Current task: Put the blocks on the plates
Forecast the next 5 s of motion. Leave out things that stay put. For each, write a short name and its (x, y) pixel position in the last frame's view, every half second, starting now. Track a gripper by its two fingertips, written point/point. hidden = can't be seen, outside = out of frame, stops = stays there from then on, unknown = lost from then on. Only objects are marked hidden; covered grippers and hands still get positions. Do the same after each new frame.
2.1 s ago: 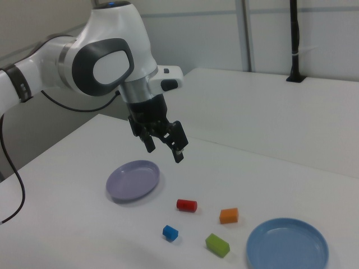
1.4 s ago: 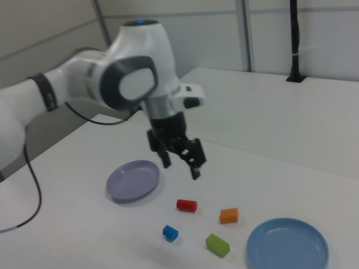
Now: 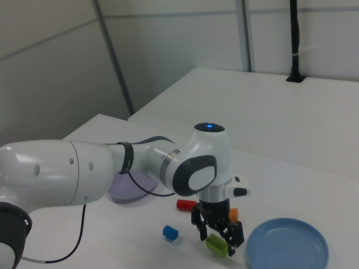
green rectangular block: (218, 245) (216, 245) (233, 245) (255, 245) (274, 247) (278, 256) stops
orange rectangular block: (229, 216) (229, 216) (229, 216) (229, 216) (229, 216) (229, 216) (229, 216) (229, 216) (229, 215) (234, 213) (252, 218)
gripper: (231, 253)/(205, 240) (227, 254)/(207, 244) (230, 233)/(212, 225) (269, 240)/(248, 231) (285, 256)/(264, 246) (291, 254)/(260, 240) (260, 232)/(239, 213) (223, 218)/(219, 196) (228, 223)/(225, 201) (230, 217)/(229, 207) (256, 219)/(254, 209)

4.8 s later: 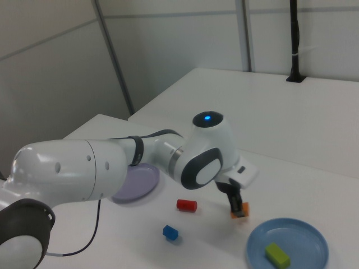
orange rectangular block: (240, 211) (274, 232) (285, 240) (290, 244) (294, 247) stops
red cylinder block: (187, 206) (187, 206) (187, 206) (187, 206) (187, 206) (187, 206) (188, 205) (188, 204) (173, 181) (156, 174) (141, 184)
gripper: (242, 216)/(240, 207) (279, 236)/(277, 225) (288, 247)/(285, 232) (272, 231)/(265, 203) (209, 211)/(204, 189) (180, 215)/(178, 195) (182, 212)/(181, 195) (186, 210)/(186, 202) (174, 191)/(172, 183) (148, 172)/(143, 167) (141, 182)/(133, 178)

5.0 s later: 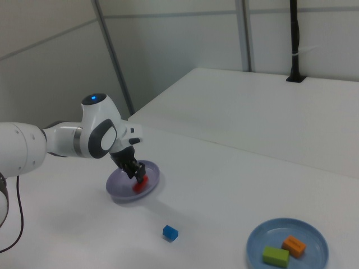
blue cube: (171, 233) (171, 233) (171, 233) (171, 233) (171, 233) (172, 234) (166, 223) (148, 193) (140, 184) (135, 182) (136, 183)
gripper: (141, 182)/(133, 178) (139, 184)/(127, 179) (150, 185)/(135, 179) (177, 217)/(157, 207) (178, 234)/(157, 224) (173, 237)/(161, 231) (177, 233)/(168, 229) (152, 192)/(143, 189) (136, 186)/(127, 184) (137, 183)/(126, 180) (141, 173)/(124, 167)

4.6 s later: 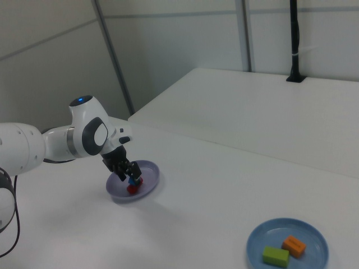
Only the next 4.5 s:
blue cube: (134, 181) (137, 184) (140, 186) stops
gripper: (138, 183)/(125, 179) (145, 172)/(128, 166) (163, 173)/(148, 164) (160, 179)/(141, 167) (165, 178)/(143, 165) (162, 165)/(140, 152) (167, 154)/(144, 142) (171, 152)/(148, 141) (168, 155)/(145, 145) (163, 160)/(140, 149)

